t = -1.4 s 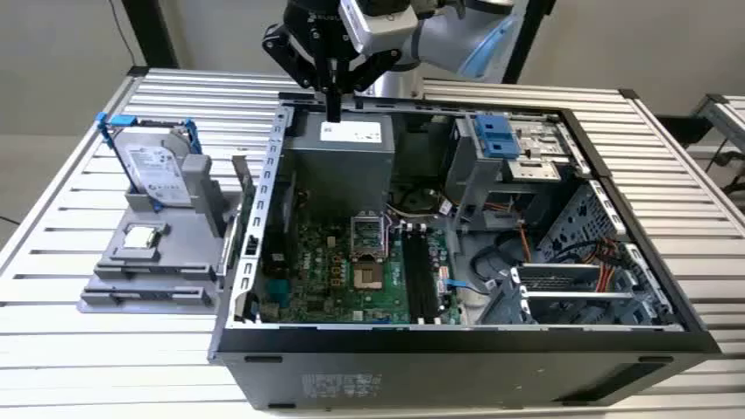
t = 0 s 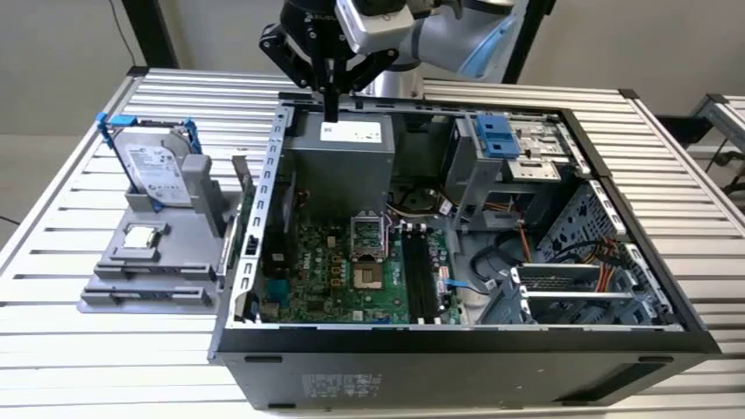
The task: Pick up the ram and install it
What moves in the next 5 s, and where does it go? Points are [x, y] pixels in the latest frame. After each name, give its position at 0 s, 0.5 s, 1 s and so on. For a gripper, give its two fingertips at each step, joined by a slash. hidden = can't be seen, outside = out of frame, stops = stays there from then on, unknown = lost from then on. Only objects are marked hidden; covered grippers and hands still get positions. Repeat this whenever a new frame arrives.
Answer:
gripper: [333, 117]/[333, 117] [328, 117]/[328, 117] [323, 116]/[323, 116] [316, 116]/[316, 116] [308, 116]/[308, 116] [300, 116]/[300, 116] [292, 116]/[292, 116] [284, 115]/[284, 115] [277, 115]/[277, 115] [269, 115]/[269, 115] [263, 114]/[263, 114]

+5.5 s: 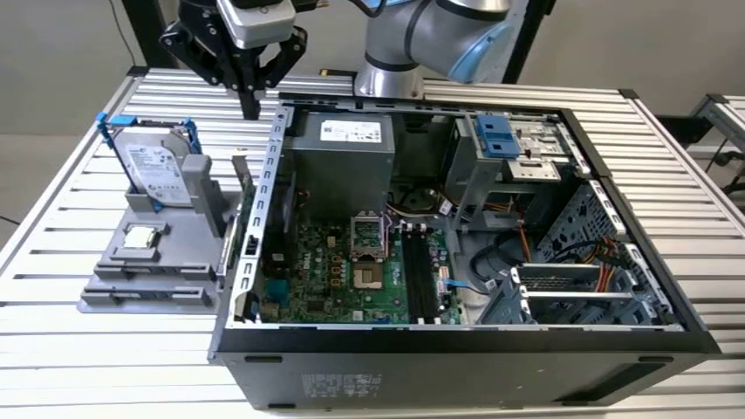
gripper: [253, 114]/[253, 114] [244, 114]/[244, 114] [234, 113]/[234, 113] [223, 113]/[223, 113] [213, 113]/[213, 113] [203, 112]/[203, 112] [192, 112]/[192, 112] [182, 111]/[182, 111] [171, 111]/[171, 111] [161, 111]/[161, 111] [152, 110]/[152, 110]

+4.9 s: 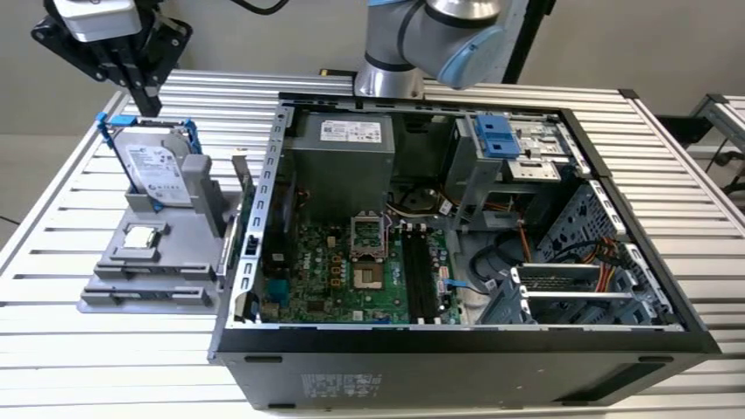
gripper: [154, 110]/[154, 110] [144, 110]/[144, 110] [135, 109]/[135, 109] [125, 109]/[125, 109] [121, 109]/[121, 109] [120, 109]/[120, 109] [118, 112]/[118, 112] [113, 117]/[113, 117] [110, 122]/[110, 122] [106, 129]/[106, 129] [102, 134]/[102, 134]

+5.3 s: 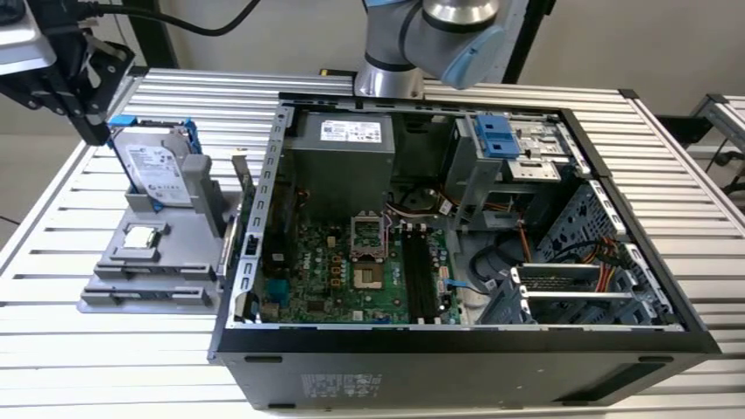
gripper: [100, 137]/[100, 137] [97, 143]/[97, 143] [94, 148]/[94, 148] [91, 152]/[91, 152] [88, 158]/[88, 158] stops

